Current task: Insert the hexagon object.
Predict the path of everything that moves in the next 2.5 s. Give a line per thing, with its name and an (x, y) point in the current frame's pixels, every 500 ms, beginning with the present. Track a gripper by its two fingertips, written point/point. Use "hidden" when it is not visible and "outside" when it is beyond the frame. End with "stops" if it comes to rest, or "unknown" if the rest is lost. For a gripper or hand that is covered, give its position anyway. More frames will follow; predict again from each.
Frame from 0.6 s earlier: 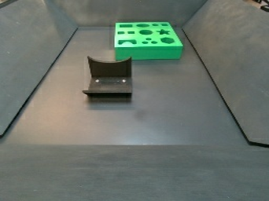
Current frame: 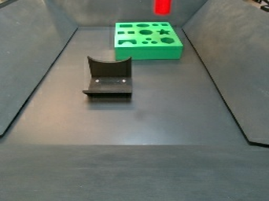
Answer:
red hexagonal peg: (163, 0) (165, 15) (171, 25) (171, 24) (171, 26) (171, 26)
robot gripper: outside (156, 11)/(174, 12) (162, 22)/(179, 22) (163, 21)/(181, 22) (163, 22)/(181, 23) (163, 23)/(179, 23)

